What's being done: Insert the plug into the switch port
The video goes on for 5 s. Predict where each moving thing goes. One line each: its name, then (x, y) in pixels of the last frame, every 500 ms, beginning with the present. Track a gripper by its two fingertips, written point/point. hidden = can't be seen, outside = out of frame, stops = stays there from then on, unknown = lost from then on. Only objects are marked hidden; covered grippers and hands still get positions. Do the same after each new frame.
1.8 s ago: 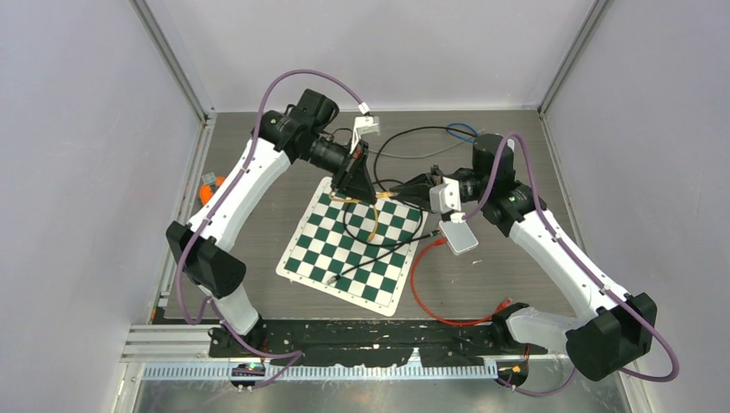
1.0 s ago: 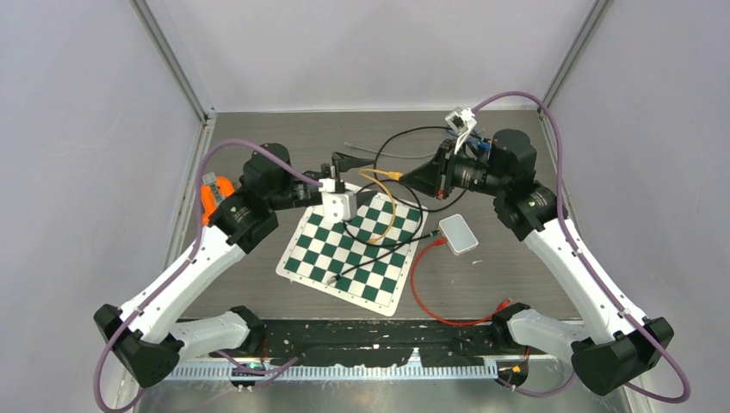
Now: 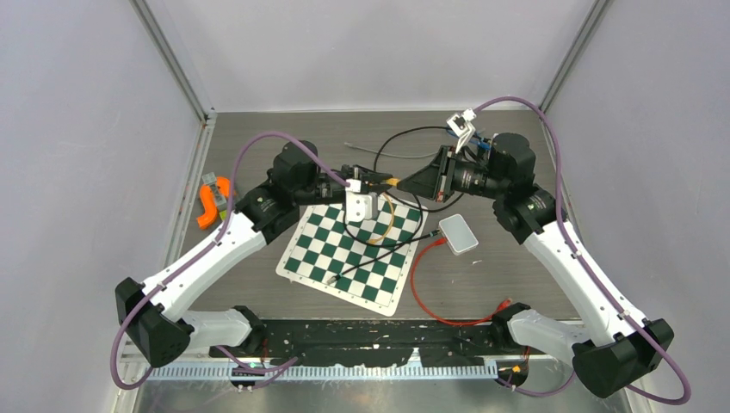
yellow network cable: (384, 202) (381, 192) (372, 192) (414, 272) (438, 294) stops
robot's left gripper: (393, 179)/(393, 186) (394, 147)/(394, 150) (363, 120)/(365, 121) (412, 221)/(413, 222) (427, 242)/(428, 244) (428, 252)/(429, 253) stops
robot's right gripper: (400, 185)/(400, 184) (414, 168)/(423, 166) (468, 147)/(486, 147) (468, 183)/(487, 188) (462, 211)/(476, 217) (456, 225)/(466, 231) (452, 227)/(462, 233) (450, 228)/(459, 234) (449, 228)/(458, 234) (447, 226)/(454, 231) (445, 227)/(452, 230)

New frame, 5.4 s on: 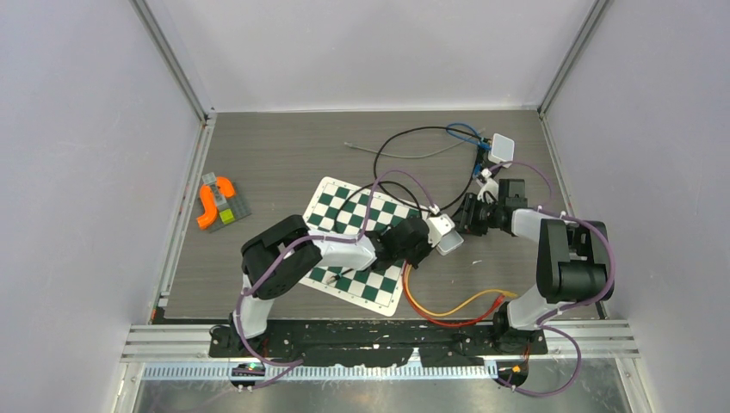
yellow network cable: (443, 296) (443, 296) (443, 294) (441, 287) (436, 280) (431, 273) stops
white network switch: (445, 235) (443, 234) (443, 232) (449, 225) (443, 223) (435, 220) stops
red network cable: (431, 300) (430, 299) (429, 298) (426, 292) (421, 290) stops
robot's left gripper: (425, 248)/(427, 250) (423, 248)/(424, 250) (424, 244)/(425, 245) (428, 234)/(434, 243) (418, 211)/(432, 228) (376, 156)/(395, 160) (340, 133)/(352, 123) (346, 151)/(353, 141) (324, 152)/(335, 141) (299, 188)/(312, 179) (289, 201)/(303, 193)
robot's right gripper: (444, 227)/(451, 230) (439, 227)/(446, 229) (440, 225)/(447, 227) (455, 220)/(463, 226) (480, 192)/(491, 199) (470, 192)/(482, 197) (453, 184)/(465, 187) (440, 166)/(451, 168) (416, 133)/(426, 125) (416, 156)/(421, 147) (416, 164)/(421, 154)

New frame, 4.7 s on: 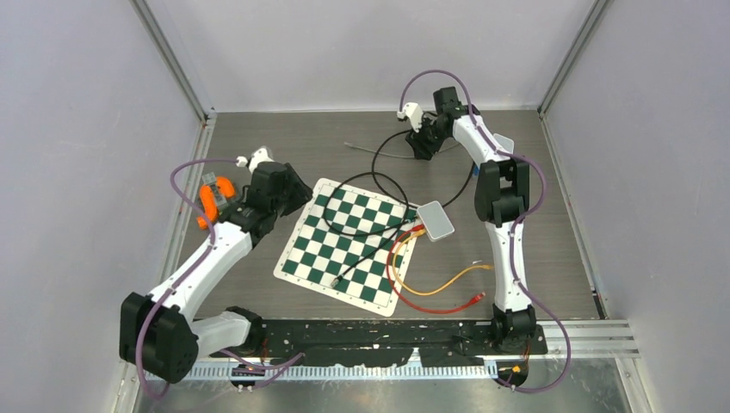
grey network cable: (413, 154) (412, 159) (412, 163) (412, 167) (412, 171) (412, 172) (412, 173) (413, 174) (415, 176) (417, 191) (417, 195)
robot's left gripper: (295, 198)/(309, 189) (284, 202)/(299, 195) (278, 201)/(293, 193) (273, 202)/(290, 194) (270, 204)/(288, 197) (266, 203)/(285, 198) (264, 207)/(284, 203) (264, 210)/(284, 206) (264, 211)/(284, 207) (277, 209)/(298, 206) (286, 213)/(306, 211)
robot's right gripper: (416, 158)/(421, 147) (417, 166)/(421, 158) (412, 172)/(412, 172) (404, 165)/(404, 165) (406, 164)/(410, 159) (412, 180)/(415, 170) (414, 188)/(417, 180) (420, 188)/(420, 188) (407, 169)/(408, 169) (404, 176)/(404, 176) (413, 193)/(424, 184)

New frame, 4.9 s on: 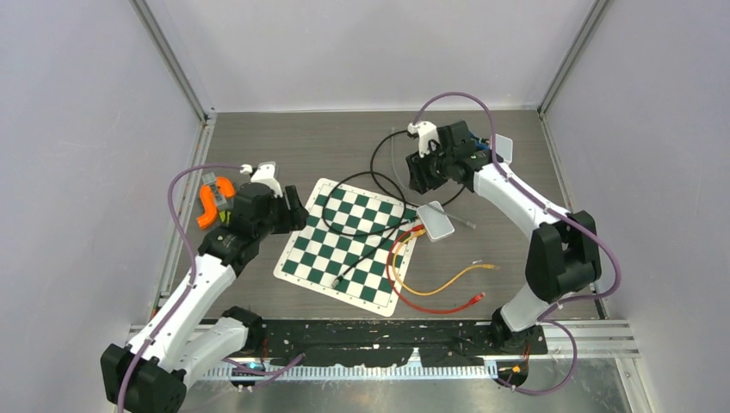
grey network cable: (417, 195) (417, 196) (417, 197) (432, 190) (425, 191) (387, 227) (365, 251) (356, 263) stops
robot's left gripper: (286, 214)/(306, 212) (282, 216)/(303, 215) (274, 217)/(296, 215) (278, 226)/(299, 226) (284, 227)/(305, 228) (267, 218)/(291, 221) (264, 214)/(289, 218) (305, 209)/(322, 217) (379, 222)/(390, 237) (433, 251)/(435, 263) (432, 264)/(433, 274)
robot's right gripper: (411, 187)/(422, 179) (408, 195)/(416, 187) (408, 198)/(413, 193) (421, 181)/(422, 181) (413, 178)/(414, 178) (366, 217)/(367, 217) (366, 259)/(367, 250) (390, 234)/(403, 228) (456, 200)/(472, 201) (519, 202)/(535, 206) (544, 208)/(559, 213)

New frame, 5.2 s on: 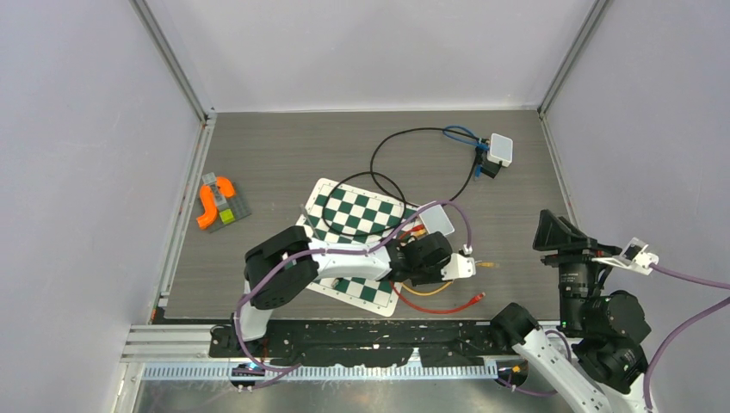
grey network cable: (356, 264) (355, 261) (354, 259) (346, 255) stops
robot's left gripper: (428, 265)/(429, 274) (425, 264)/(426, 272) (426, 264)/(427, 267) (404, 238)/(405, 241) (408, 238)/(410, 241) (416, 236)/(418, 238) stops
robot's right gripper: (543, 208)/(558, 214) (533, 209)/(548, 214) (516, 205)/(531, 210) (474, 200)/(499, 202) (458, 198)/(478, 199) (443, 204)/(456, 206) (444, 216)/(457, 217) (440, 219)/(451, 220) stops

